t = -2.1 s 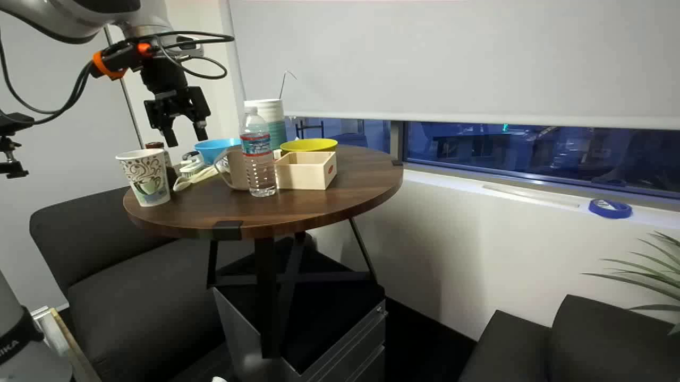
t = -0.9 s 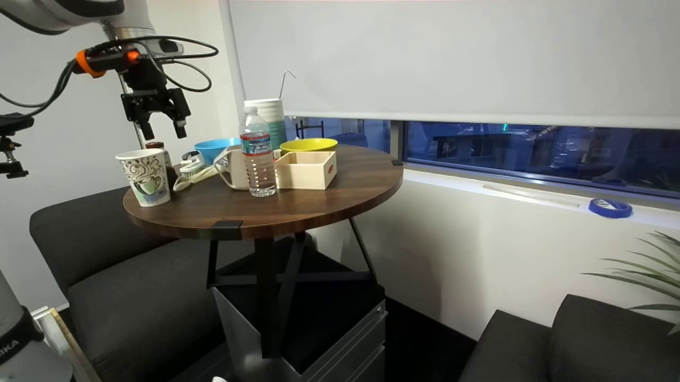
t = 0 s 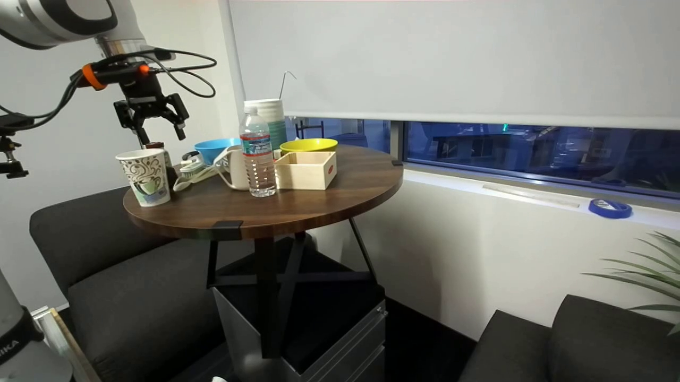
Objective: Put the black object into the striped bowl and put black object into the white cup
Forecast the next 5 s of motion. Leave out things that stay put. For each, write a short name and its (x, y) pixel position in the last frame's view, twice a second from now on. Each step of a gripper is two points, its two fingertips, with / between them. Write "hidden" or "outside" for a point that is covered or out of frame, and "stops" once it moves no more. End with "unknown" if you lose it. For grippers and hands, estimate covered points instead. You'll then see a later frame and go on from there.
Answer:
black object: (167, 178) (167, 178) (167, 178) (167, 178) (167, 178) (166, 170) (179, 152) (199, 139) (217, 143) (222, 149) hidden
gripper: (182, 139)/(149, 143) (175, 146)/(140, 149) (178, 161)/(142, 164) (178, 169)/(144, 171) (171, 178)/(154, 178) (169, 170)/(161, 171) (177, 149)/(170, 149) (204, 135)/(198, 135) (221, 142)/(216, 142) (230, 147)/(221, 145) (235, 140)/(220, 138)

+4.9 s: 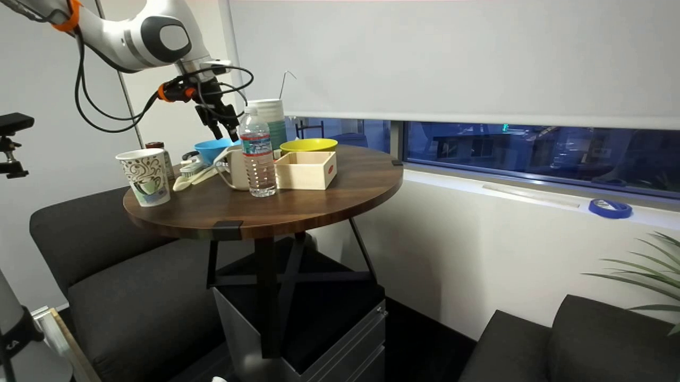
white bowl with striped rim: (240, 166) (240, 166) (240, 166) (240, 166) (240, 166) (240, 166) (242, 164) (247, 161) (252, 157) (256, 143) (260, 119)
clear plastic water bottle: (257, 154) (257, 154) (267, 171) (278, 192) (279, 197) stops
gripper: (235, 141)/(220, 138) (245, 143)/(229, 139) (260, 154)/(246, 149) (260, 157)/(247, 151) (261, 162)/(250, 157) (260, 166)/(253, 162) (260, 162)/(259, 161) (264, 161)/(263, 160) (267, 151)/(267, 150) (268, 134)/(267, 133) (270, 113)/(269, 112)

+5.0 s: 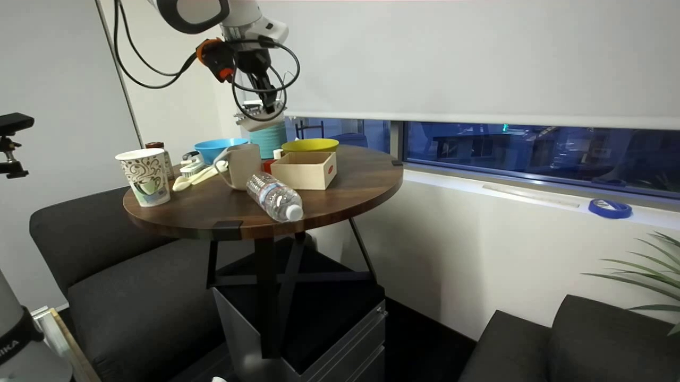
gripper: (270, 113)/(269, 112) (272, 98)/(271, 98) (272, 100)/(272, 100) (269, 95)/(269, 95) (265, 91)/(265, 91) (261, 93)/(260, 93) (264, 93)/(263, 94) (263, 91)/(262, 92) (264, 90)/(263, 90) stops

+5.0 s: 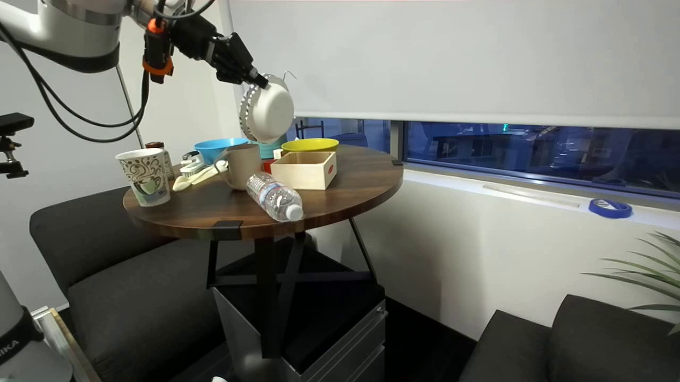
white bowl with striped rim: (267, 109) (266, 111) (266, 112) (263, 114) (258, 112) (255, 108) (256, 105) (258, 102) (261, 96) (251, 95) (241, 107)
gripper: (265, 85)/(264, 86) (265, 88)/(264, 89) (265, 89)/(265, 90) (262, 90)/(262, 92) (253, 86)/(252, 87) (248, 81)/(248, 82) (248, 78)/(247, 80) (251, 75)/(251, 76) (258, 70)/(258, 71) (250, 75)/(250, 75) (241, 91)/(240, 91)

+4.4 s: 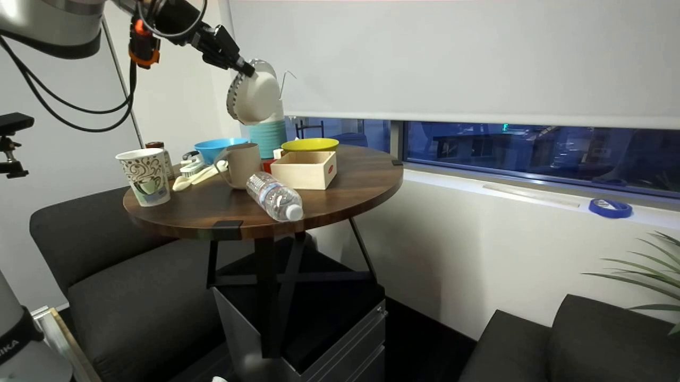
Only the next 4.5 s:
white bowl with striped rim: (253, 92) (243, 105) (232, 117) (231, 131) (237, 146) (238, 154) (239, 161) stops
gripper: (252, 74)/(251, 74) (243, 87)/(243, 87) (237, 105)/(236, 105) (240, 123)/(239, 123) (247, 138)/(246, 137) (248, 147)/(247, 146) (250, 150)/(248, 148) (256, 144)/(247, 139) (253, 119)/(237, 113) unknown

